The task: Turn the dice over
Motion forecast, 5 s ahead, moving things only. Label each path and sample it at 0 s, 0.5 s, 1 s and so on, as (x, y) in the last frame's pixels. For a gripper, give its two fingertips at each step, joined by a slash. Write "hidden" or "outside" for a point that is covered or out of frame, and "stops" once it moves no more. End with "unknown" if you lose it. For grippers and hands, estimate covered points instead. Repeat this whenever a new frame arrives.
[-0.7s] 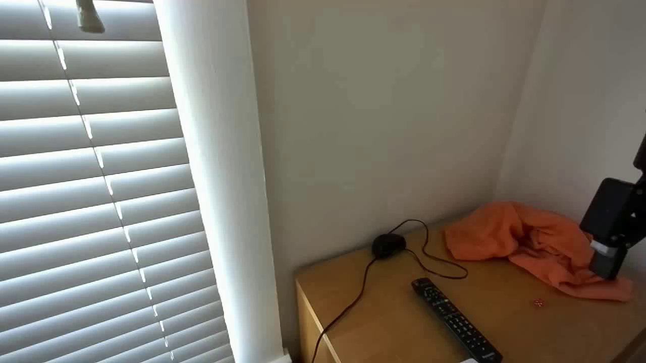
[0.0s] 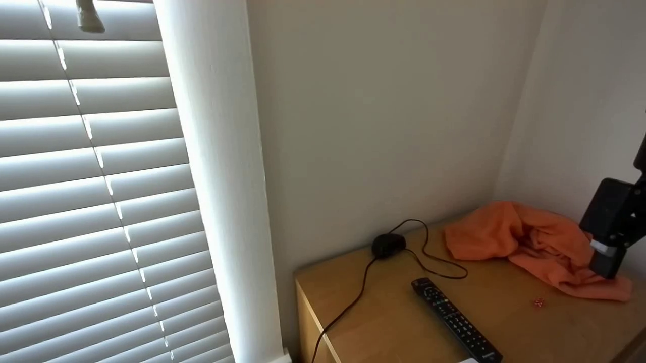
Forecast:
gripper: outside/(603, 274) outside/(605, 267) outside/(588, 266) outside/(585, 263) (644, 298)/(581, 271) (612, 308)/(557, 283) (586, 307)/(539, 283) (573, 312)/(528, 287) (565, 314)/(522, 291) (544, 305)/(528, 296) (536, 302)/(527, 297)

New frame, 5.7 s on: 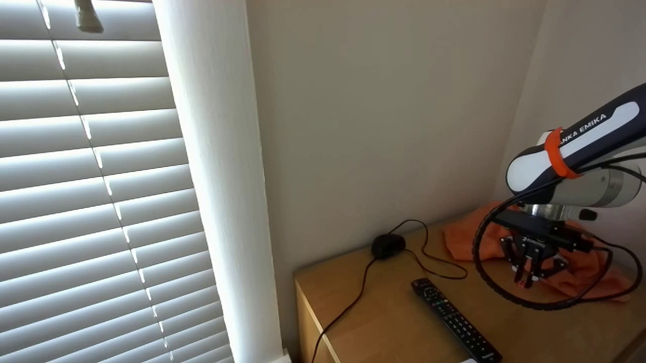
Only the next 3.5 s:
gripper: (527, 286)/(519, 282) (538, 291)/(530, 287) (543, 289)/(534, 285) (538, 289)/(530, 285) (540, 293)/(524, 285) (548, 298)/(514, 279) (562, 279)/(521, 259) (584, 270)/(538, 252)

